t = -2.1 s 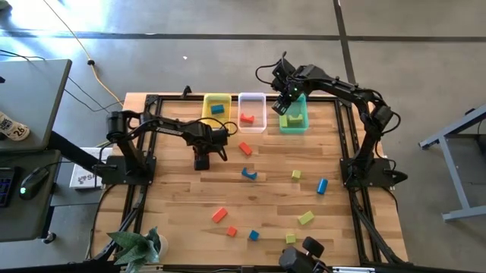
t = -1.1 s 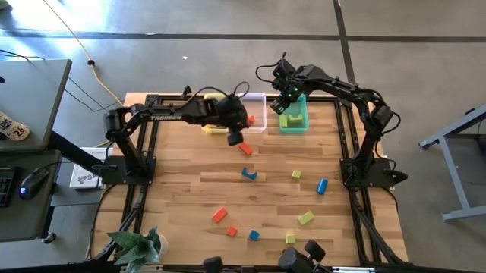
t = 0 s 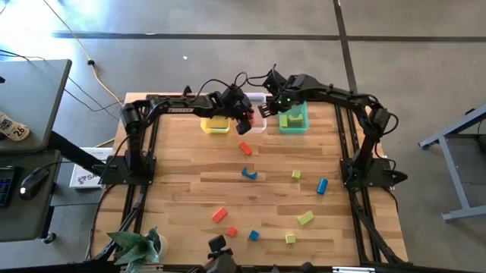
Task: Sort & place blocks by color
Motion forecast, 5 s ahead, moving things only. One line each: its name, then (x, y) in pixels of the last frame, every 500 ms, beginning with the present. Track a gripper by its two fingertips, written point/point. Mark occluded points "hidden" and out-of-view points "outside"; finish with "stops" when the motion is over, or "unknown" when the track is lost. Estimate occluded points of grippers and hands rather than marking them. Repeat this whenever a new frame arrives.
robot's left gripper: (249, 113)/(251, 117) (248, 112)/(250, 119) (245, 108)/(249, 117) (241, 102)/(244, 111) (240, 114)/(242, 124) (244, 129)/(247, 139) (247, 147)/(250, 157) (246, 162)/(249, 172) (246, 163)/(249, 173) (246, 162)/(249, 172) (246, 156)/(249, 166)
robot's right gripper: (271, 112)/(275, 111) (268, 128)/(272, 126) (272, 150)/(276, 148) (282, 165)/(286, 163) (294, 167)/(298, 164) (303, 166)/(306, 162) (304, 171)/(307, 168) (296, 175)/(302, 168) (293, 177)/(298, 170) (293, 179)/(298, 172) (291, 179)/(294, 176)

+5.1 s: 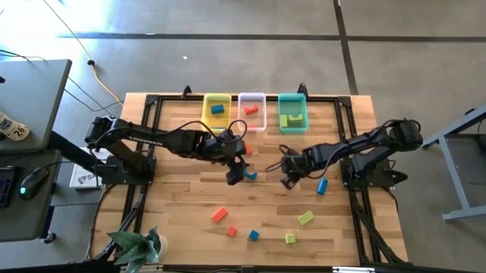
robot's left gripper: (246, 154)/(249, 165) (248, 148)/(249, 160) (251, 153)/(249, 164) (251, 166)/(248, 176) (253, 172)/(250, 182) (252, 173)/(250, 179) (250, 176)/(250, 176) (243, 146)/(243, 146) (224, 113)/(224, 113) (220, 111)/(220, 112) (217, 110)/(219, 115)
robot's right gripper: (289, 176)/(292, 173) (282, 141)/(285, 139) (289, 109)/(293, 108) (287, 116)/(291, 115) (286, 118)/(293, 116) (288, 113)/(293, 112) (285, 121)/(290, 119) (283, 138)/(287, 135) (282, 154)/(286, 152) (286, 166)/(291, 165) (286, 164)/(291, 162)

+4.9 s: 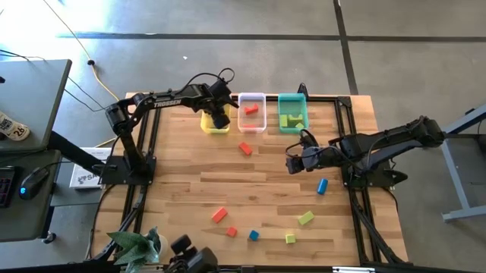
red rectangular block: (219, 215) (219, 215) (219, 215) (219, 215) (219, 215) (219, 215) hidden hidden hidden hidden (250, 155)
robot's left gripper: (218, 109)/(220, 113) (218, 126)/(221, 131) (219, 155)/(223, 159) (213, 182)/(219, 188) (216, 199)/(224, 206) (216, 208)/(224, 215) (214, 214)/(221, 222) (215, 215)/(218, 219) (223, 202)/(225, 206) (239, 172)/(240, 177) (247, 152)/(247, 157)
robot's right gripper: (286, 164)/(291, 163) (287, 164)/(291, 162) (288, 171)/(292, 167) (289, 175)/(292, 171) (290, 176)/(293, 172) (293, 176)/(295, 171) (294, 176)/(297, 171) (294, 176)/(297, 171) (287, 176)/(289, 171) (274, 157)/(277, 154) (265, 147)/(268, 146)

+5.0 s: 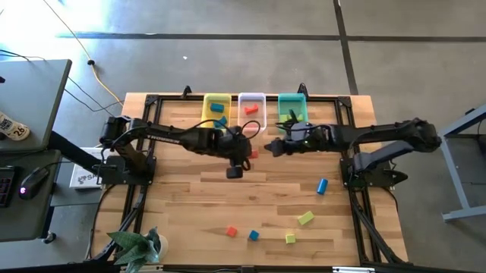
red rectangular block: (250, 155) (251, 151) (251, 151) hidden hidden (256, 108) (255, 117) stops
robot's left gripper: (247, 152)/(247, 157) (249, 148)/(248, 153) (251, 147)/(250, 152) (251, 138)/(251, 149) (245, 122)/(248, 134) (243, 123)/(250, 132) (231, 132)/(238, 140) (227, 137)/(234, 145) (226, 137)/(230, 147) (222, 130)/(225, 142) (222, 130)/(225, 141)
robot's right gripper: (265, 147)/(268, 146) (254, 149)/(258, 149) (252, 151)/(252, 151) (252, 147)/(253, 147) (260, 123)/(261, 122) (256, 107)/(256, 106) (253, 121)/(254, 121) (253, 119)/(255, 116) (254, 134)/(257, 131) (267, 169)/(271, 164) (282, 201)/(284, 195)

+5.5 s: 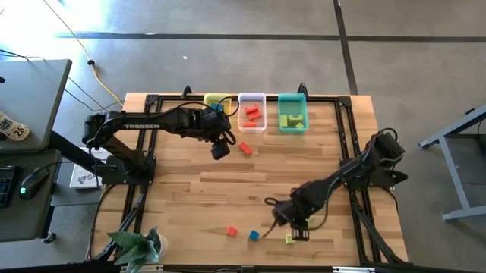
green cube: (290, 238) hidden hidden hidden hidden hidden hidden hidden (296, 113) (294, 120) (292, 124)
robot's left gripper: (221, 130)/(226, 141) (220, 130)/(226, 141) (219, 130)/(225, 141) (217, 132)/(223, 142) (217, 132)/(223, 142) (217, 129)/(222, 140) (224, 124)/(225, 136) (237, 124)/(235, 136) (245, 134)/(242, 145) (246, 141)/(241, 151) (247, 145)/(242, 155)
robot's right gripper: (296, 225)/(295, 218) (294, 236)/(293, 228) (293, 240)/(292, 230) (290, 246)/(289, 234) (289, 241)/(289, 236) (284, 219)/(284, 215) (273, 159)/(275, 156) (282, 115)/(285, 114) (291, 106)/(294, 104) (290, 114)/(293, 113) (289, 118)/(294, 116)

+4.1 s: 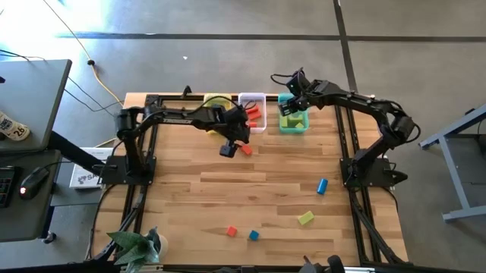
green cube: (296, 113) (293, 121) (292, 125) (292, 125) (292, 125) (292, 125) (292, 125) (292, 125) (292, 125) hidden hidden
red rectangular block: (245, 149) (245, 149) (245, 149) (245, 149) (244, 150) (244, 151) (245, 142) (245, 133) (246, 124) (248, 116) (249, 108)
robot's left gripper: (245, 136)/(241, 146) (247, 143)/(241, 153) (248, 145)/(242, 154) (246, 146)/(243, 153) (245, 148)/(243, 152) (244, 148)/(242, 154) (241, 149)/(239, 153) (240, 148)/(239, 152) (251, 125)/(251, 129) (248, 113)/(249, 118) (246, 110)/(249, 118)
robot's right gripper: (291, 107)/(294, 106) (289, 116)/(293, 115) (289, 118)/(295, 116) (286, 118)/(292, 116) (285, 118)/(291, 116) (285, 118)/(290, 115) (284, 118)/(290, 116) (283, 119)/(289, 117) (279, 118)/(285, 116) (275, 124)/(280, 122) (267, 141)/(271, 140)

